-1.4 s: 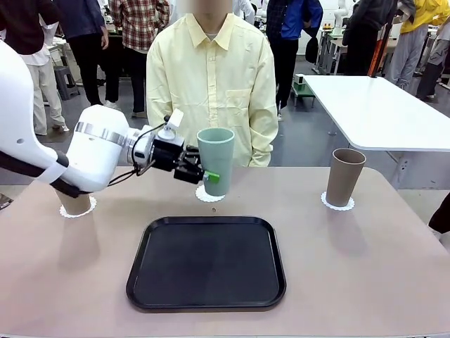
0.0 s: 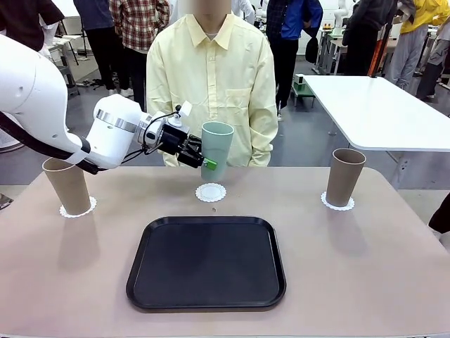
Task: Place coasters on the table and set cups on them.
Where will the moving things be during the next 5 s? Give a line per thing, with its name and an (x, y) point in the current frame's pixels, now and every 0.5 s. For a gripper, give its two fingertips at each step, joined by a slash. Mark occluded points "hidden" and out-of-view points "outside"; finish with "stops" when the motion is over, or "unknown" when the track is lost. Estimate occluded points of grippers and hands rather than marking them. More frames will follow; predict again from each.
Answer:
mint green cup: (216, 151) (215, 154) (214, 158) (212, 160) (213, 160) (214, 162) (214, 165) stops
robot's left gripper: (216, 168)/(219, 156) (214, 173)/(219, 162) (214, 175)/(219, 164) (212, 176)/(216, 165) (213, 176)/(217, 165) (213, 178)/(217, 167) (214, 180)/(219, 169) (215, 183)/(219, 171) (218, 182)/(222, 170) (215, 183)/(221, 170) (210, 188)/(216, 175)

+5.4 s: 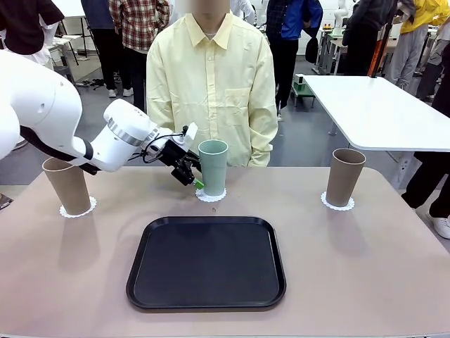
robot's left gripper: (205, 188)/(209, 174) (181, 184)/(184, 169) (143, 174)/(144, 155) (139, 178)/(140, 157) (138, 177)/(140, 156) (141, 175)/(128, 161) (107, 215)/(82, 206) (106, 215)/(82, 207) (62, 190)/(54, 200) (2, 164)/(6, 192) outside

